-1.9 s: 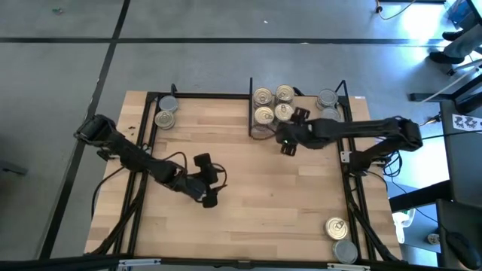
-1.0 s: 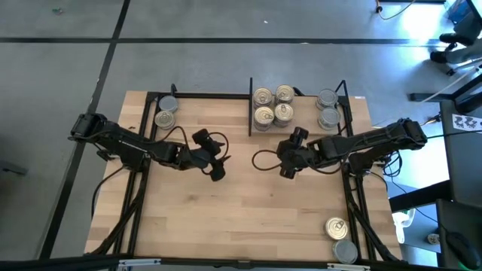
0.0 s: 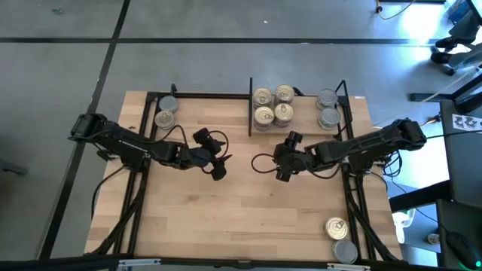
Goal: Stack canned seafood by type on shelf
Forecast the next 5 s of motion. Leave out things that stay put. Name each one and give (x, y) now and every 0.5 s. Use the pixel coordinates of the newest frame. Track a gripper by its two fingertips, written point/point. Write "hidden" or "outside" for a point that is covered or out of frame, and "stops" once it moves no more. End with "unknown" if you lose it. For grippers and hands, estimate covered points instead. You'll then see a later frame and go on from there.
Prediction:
silver can with gold pull-tab lid: (165, 120) (165, 120) (165, 120) hidden hidden hidden hidden hidden hidden (222, 169) (224, 174)
robot's left gripper: (226, 143)/(232, 155) (208, 130)/(215, 140) (191, 122)/(200, 129) (186, 114)/(193, 119) (180, 108)/(186, 112) (167, 110)/(171, 113) (163, 116)/(166, 119) (176, 123)/(179, 127) (209, 143)/(211, 147) (230, 166)/(231, 171) (222, 165)/(223, 175)
robot's right gripper: (273, 159)/(277, 146) (264, 158)/(268, 144) (263, 157)/(267, 144) (263, 159)/(267, 146) (263, 161)/(266, 147) (262, 161)/(265, 148) (261, 164)/(263, 151) (261, 164)/(263, 151) (261, 166)/(263, 153) (260, 167)/(263, 154) (256, 167)/(259, 154)

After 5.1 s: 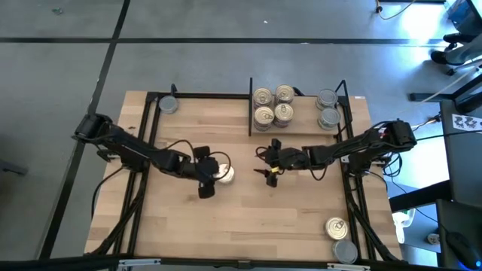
robot's left gripper: (219, 167)/(221, 177) (217, 170)/(218, 178) (213, 171)/(214, 178) (209, 171)/(210, 179) (210, 171)/(211, 179) (216, 171)/(218, 179) (217, 169)/(218, 182) (215, 167)/(216, 181) (219, 169)/(220, 183) stops
robot's right gripper: (254, 169)/(256, 156) (246, 172)/(248, 159) (238, 178)/(238, 165) (231, 184)/(228, 171) (231, 183)/(229, 170) (239, 180)/(238, 166) (236, 178)/(236, 165) (234, 185)/(235, 168) (228, 184)/(229, 167) stops

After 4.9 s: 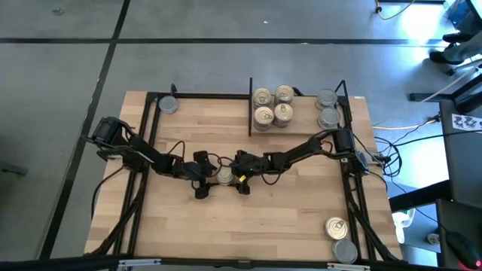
robot's right gripper: (227, 187)/(226, 170) (227, 186)/(226, 169) (230, 185)/(229, 167) (232, 185)/(231, 168) (231, 184)/(230, 168) (231, 183)/(230, 168) (233, 181)/(233, 166) (234, 181)/(234, 165) (243, 181)/(243, 165) (240, 181)/(240, 165) (235, 186)/(234, 171)

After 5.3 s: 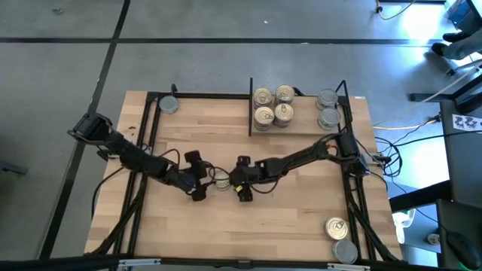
silver can with gold pull-tab lid: (221, 180) (217, 183) (214, 182) (214, 182) (213, 183) (212, 184) (210, 184) (209, 185) (210, 183) (211, 181) (210, 179)
robot's left gripper: (211, 168)/(213, 182) (206, 172)/(208, 185) (203, 171)/(205, 184) (203, 171)/(205, 184) (203, 170)/(204, 184) (199, 174)/(199, 188) (203, 175)/(202, 189) (204, 179)/(202, 193) (206, 174)/(203, 188) stops
robot's right gripper: (233, 188)/(233, 172) (230, 188)/(230, 172) (220, 186)/(222, 170) (216, 183)/(217, 166) (227, 189)/(226, 172) (221, 190)/(222, 174) (214, 192)/(215, 176) (211, 195)/(215, 180) (213, 189)/(218, 176) (211, 187)/(218, 175) (209, 184)/(218, 176)

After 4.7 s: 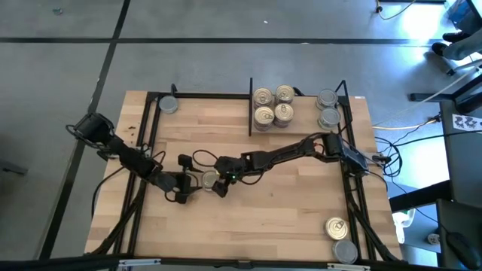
robot's left gripper: (205, 173)/(203, 187) (206, 171)/(204, 185) (206, 167)/(206, 180) (207, 167)/(205, 180) (208, 176)/(205, 186) (212, 179)/(211, 189) (213, 182)/(212, 192) (213, 182)/(212, 192) (213, 174)/(214, 187) (214, 158)/(216, 172) (215, 149)/(218, 162)
robot's right gripper: (211, 186)/(219, 176) (209, 184)/(218, 176) (209, 183)/(218, 175) (209, 184)/(218, 176) (210, 185)/(218, 175) (229, 191)/(230, 175) (216, 189)/(215, 172) (215, 190)/(214, 179) (222, 185)/(221, 175) (245, 168)/(246, 159) (274, 150)/(278, 141)

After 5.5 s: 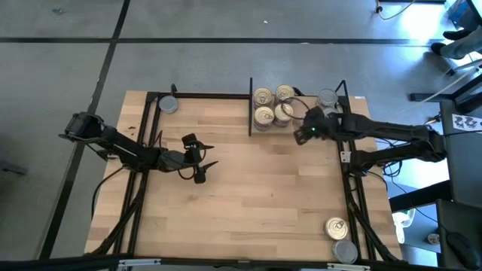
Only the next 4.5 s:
silver can with gold pull-tab lid: hidden (307, 126) (272, 157) (252, 165) (244, 162) (241, 159) (238, 157) (235, 154) (232, 145) (230, 136)
robot's left gripper: (215, 147)/(218, 161) (215, 147)/(218, 161) (215, 147)/(218, 161) (218, 151)/(220, 164) (225, 153)/(227, 164) (238, 156)/(239, 169) (239, 158)/(239, 166) (232, 148)/(233, 155) (228, 137)/(229, 142) (228, 134)/(228, 137)
robot's right gripper: (300, 129)/(307, 125) (300, 129)/(307, 126) (269, 161)/(273, 156) (248, 170)/(251, 165) (243, 164)/(245, 157) (242, 165)/(243, 157) (241, 167)/(241, 157) (255, 161)/(256, 142) (252, 154)/(255, 136) (247, 156)/(247, 136)

